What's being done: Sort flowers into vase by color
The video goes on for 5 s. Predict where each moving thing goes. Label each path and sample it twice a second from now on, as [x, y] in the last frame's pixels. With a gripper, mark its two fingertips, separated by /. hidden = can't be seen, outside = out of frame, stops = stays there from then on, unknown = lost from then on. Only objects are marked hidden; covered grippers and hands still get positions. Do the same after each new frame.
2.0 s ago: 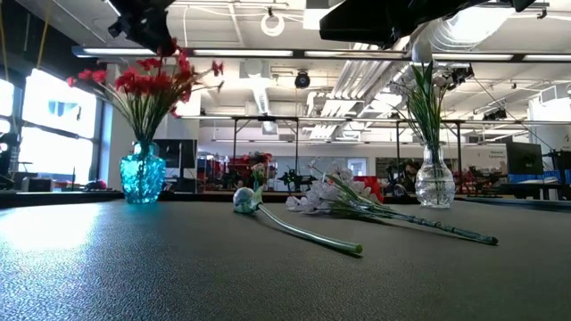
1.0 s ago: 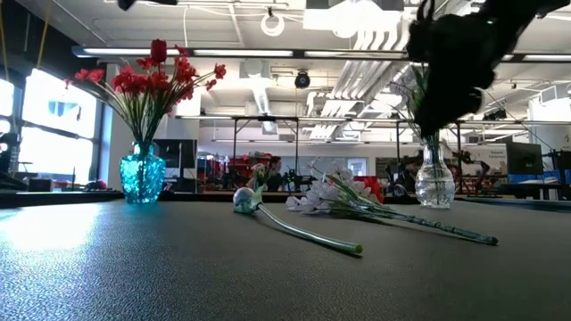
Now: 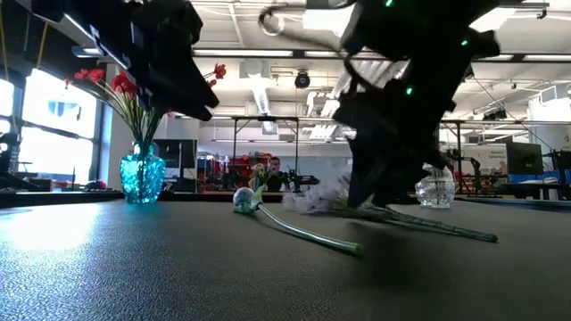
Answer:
white flower bunch: [357, 204] [372, 181] [366, 58] [357, 37] [349, 17] [344, 4] [344, 3] [340, 3] [326, 14] [314, 27] [348, 26]
left gripper: [209, 120]/[219, 104] [218, 128]/[227, 114] [214, 131]/[222, 119] [263, 96]/[268, 83] [311, 62]/[315, 47] [342, 33]/[345, 20] [347, 14]/[349, 7] [348, 17]/[350, 14] [335, 48]/[336, 43] [319, 65]/[321, 59] [312, 79]/[315, 74]
right gripper: [352, 208]/[379, 207] [365, 196]/[376, 194] [364, 73]/[368, 65] [354, 45]/[357, 40] [343, 17]/[346, 15] [338, 0]/[339, 0] [339, 0]/[340, 0] [340, 0]/[340, 0] [338, 17]/[333, 9] [319, 36]/[310, 19] [332, 28]/[329, 18]

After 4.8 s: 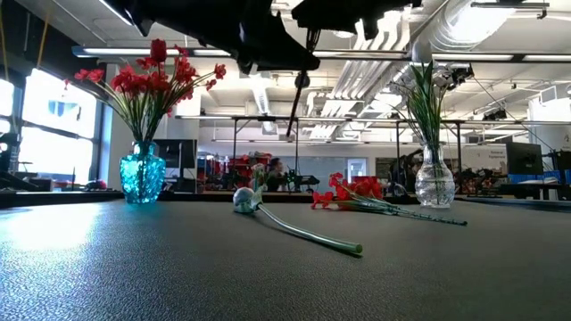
white flower bunch: [313, 29] [400, 23] [469, 19] [470, 27] [457, 41] [426, 66] [416, 79] [411, 88] [403, 98] [386, 107] [377, 108]
clear glass vase: [434, 179] [434, 179] [434, 179] [434, 179] [432, 179] [427, 178] [418, 178] [407, 177] [395, 177] [387, 177] [381, 177]
left gripper: [318, 68]/[320, 62] [303, 97]/[307, 92] [291, 120]/[297, 114] [293, 117]/[298, 111] [294, 114]/[300, 108] stops
right gripper: [298, 25]/[292, 12] [384, 32]/[386, 25] [453, 40]/[462, 38] [454, 53]/[463, 52] [446, 67]/[455, 67] [424, 82]/[432, 84] [410, 94]/[419, 95] [399, 104]/[408, 105] [387, 116]/[395, 117] [376, 129]/[384, 131] [370, 127]/[382, 129]

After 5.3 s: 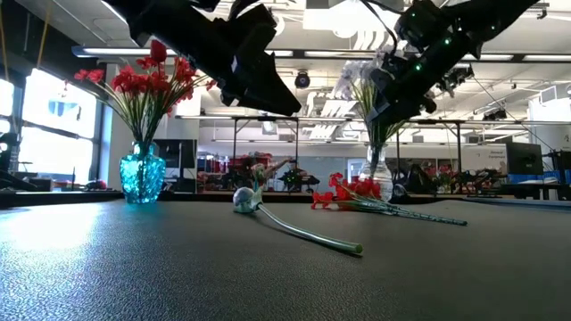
white flower bunch: [369, 109] [367, 108] [366, 108] [366, 108] [366, 108] [366, 108] [366, 108] [370, 105] [381, 99] [392, 93] [400, 97]
clear glass vase: [375, 177] [374, 177] [374, 177] [374, 177] [374, 177] [374, 177] [374, 177] [380, 174] [395, 166] [411, 159] [418, 165]
left gripper: [295, 114]/[302, 108] [295, 114]/[302, 108] [295, 114]/[302, 108] [295, 114]/[302, 108] [291, 118]/[297, 112] [269, 135]/[274, 130] [251, 144]/[255, 139] [242, 143]/[247, 139] [236, 148]/[242, 144] [231, 153]/[237, 149] [230, 154]/[236, 150]
right gripper: [367, 122]/[382, 126] [358, 103]/[375, 108] [351, 80]/[368, 87] [346, 41]/[357, 52] [347, 25]/[354, 39] [367, 103]/[382, 111] [372, 151]/[392, 157] [367, 150]/[387, 156] [381, 143]/[397, 147] [396, 136]/[407, 138] [402, 140]/[413, 142]

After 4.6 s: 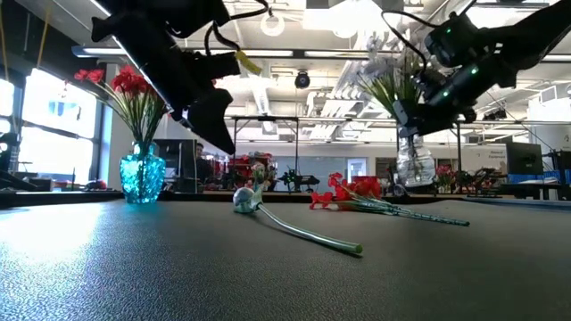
white flower bunch: [394, 92] [402, 99] [409, 106] [409, 107] [411, 108] stops
red flower bunch: [370, 199] [370, 199] [370, 199] [370, 199] [370, 199] [370, 199] [370, 199] [370, 199] [368, 199] [359, 199] [341, 172]
clear glass vase: [414, 158] [419, 166] [424, 175] [426, 178] stops
left gripper: [230, 154]/[236, 150] [230, 154]/[236, 150] [230, 154]/[236, 150] [230, 154]/[236, 150] [230, 154]/[236, 150] [230, 154]/[236, 150] [230, 154]/[236, 150] [216, 146]/[221, 143] [210, 133]/[214, 129] [203, 121]/[207, 118] [209, 105]/[213, 101]
right gripper: [399, 135]/[409, 136] [403, 141]/[415, 143] [406, 148]/[421, 150] [407, 150]/[428, 149] [410, 144]/[432, 142] [419, 146]/[440, 143] [434, 155]/[457, 157] [431, 165]/[451, 177] [395, 194]/[412, 198] [364, 215]/[378, 212] [347, 184]/[357, 184]

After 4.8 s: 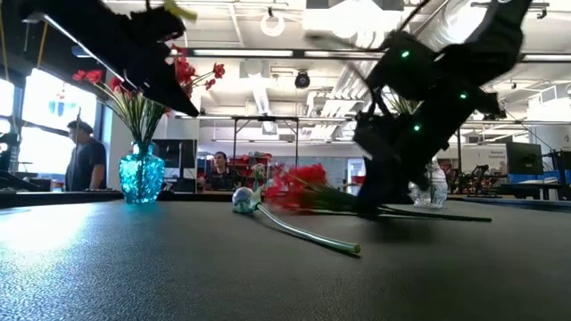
red flower bunch: [348, 198] [330, 133] [313, 68] [296, 17] [283, 19] [270, 22] [204, 27] [139, 38] [143, 55] [145, 68] [144, 86]
white rose with long stem: [277, 220] [267, 221] [258, 222] [251, 222] stops
left gripper: [194, 117]/[199, 113] [231, 86]/[235, 82] [268, 56]/[272, 51] [296, 34]/[299, 29] [285, 47]/[288, 42] [275, 61]/[278, 56] [203, 59]/[209, 56] [133, 61]/[142, 59] [138, 78]/[146, 76] [141, 95]/[149, 93] [141, 103]/[149, 101]
right gripper: [357, 214]/[368, 215] [332, 140]/[340, 138] [307, 66]/[312, 62] [287, 10]/[289, 2] [288, 22]/[287, 9] [288, 35]/[286, 16] [299, 37]/[295, 18] [310, 37]/[305, 19] stops

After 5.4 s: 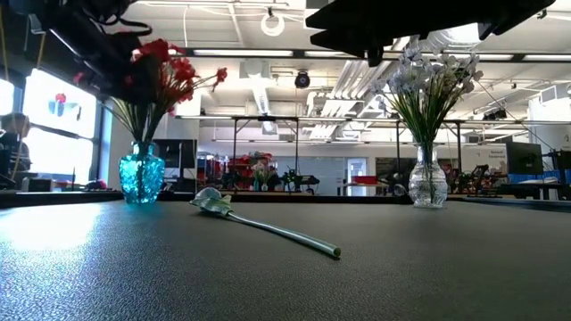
white rose with long stem: [251, 222] [251, 222] [251, 222] [251, 222] [251, 222] [251, 222] [250, 222] [286, 203] [379, 155] [410, 20] [368, 28]
left gripper: [143, 102]/[151, 100] [141, 100]/[150, 98] [145, 105]/[156, 102] [142, 101]/[160, 96] [135, 78]/[158, 74] [131, 59]/[154, 56] outside [173, 11]/[179, 7] [212, 1]/[218, 0] [301, 21]/[302, 0] [340, 7]/[340, 0]
right gripper: [310, 40]/[305, 22] [310, 41]/[305, 23] [310, 42]/[306, 25] [310, 43]/[306, 27] [311, 55]/[307, 38] [287, 102]/[280, 86] [231, 179]/[232, 171] [237, 188]/[254, 188] [323, 120]/[332, 126] [406, 0]/[412, 0] [366, 0]/[371, 0]

